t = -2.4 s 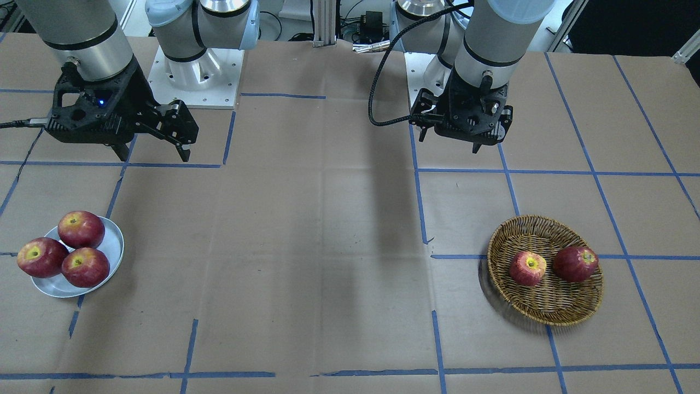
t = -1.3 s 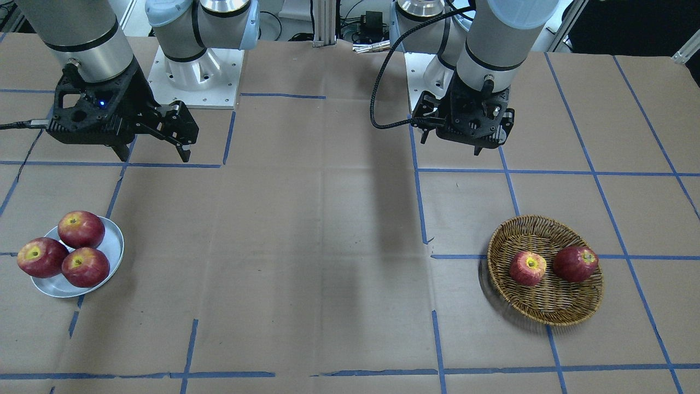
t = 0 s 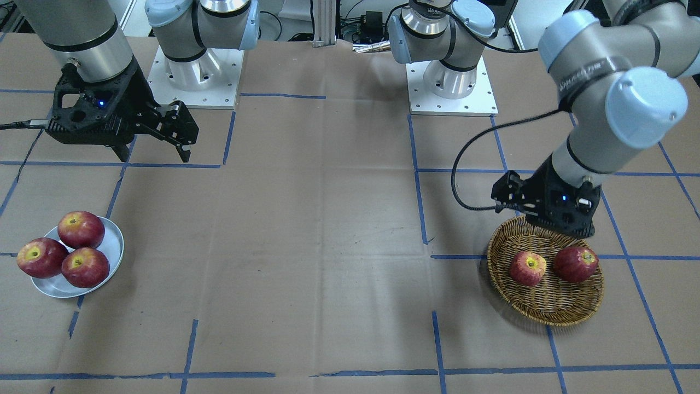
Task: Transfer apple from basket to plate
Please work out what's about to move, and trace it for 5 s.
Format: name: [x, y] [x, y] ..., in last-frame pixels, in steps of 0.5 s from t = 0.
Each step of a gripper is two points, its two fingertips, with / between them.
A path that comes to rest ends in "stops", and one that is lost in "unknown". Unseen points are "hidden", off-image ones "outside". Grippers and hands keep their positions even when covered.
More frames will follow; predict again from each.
red-yellow apple: [528, 268] [528, 268] [528, 268] [528, 268] [519, 266] [398, 241] [357, 249] [319, 258] stops
robot's left gripper: [549, 253]/[505, 237] [560, 274]/[519, 259] [547, 273]/[509, 258] [535, 269]/[505, 257] [529, 261]/[505, 253] [415, 241]/[389, 237] [343, 247]/[320, 244] [330, 257]/[310, 253] [331, 252]/[310, 248] [338, 253]/[305, 247] [381, 229]/[336, 223]

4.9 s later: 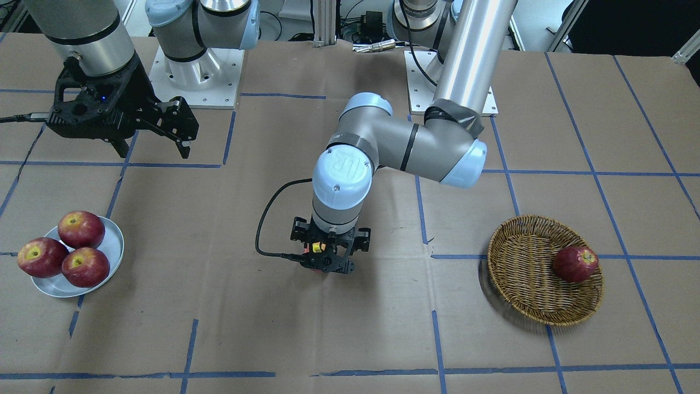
red-yellow apple: [317, 255] [317, 255] [317, 255] [317, 255] [317, 255] [311, 256] [302, 257] [294, 258] [169, 251] [100, 246] [52, 243]
robot's left gripper: [369, 237]/[326, 230] [420, 192]/[373, 185] [444, 176]/[395, 171] [470, 175]/[420, 174] [481, 164]/[429, 163] stops
robot's right gripper: [185, 156]/[129, 155] [204, 175]/[148, 174] [283, 223]/[232, 221] [318, 253]/[272, 250] [340, 261]/[298, 261] [336, 257]/[298, 257] [328, 260]/[303, 260] [294, 260]/[268, 258] [190, 253]/[161, 252] [93, 246]/[64, 248] [78, 244]/[49, 249]

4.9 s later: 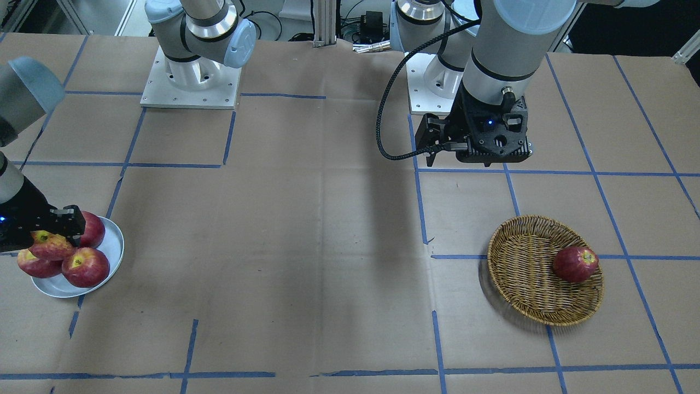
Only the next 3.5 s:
robot's right gripper: [77, 244]/[48, 248] [73, 243]/[45, 247] [76, 241]/[37, 246] [74, 235]/[21, 242] [110, 204]/[54, 209] [169, 153]/[114, 156] [190, 147]/[135, 149] [185, 147]/[128, 147]

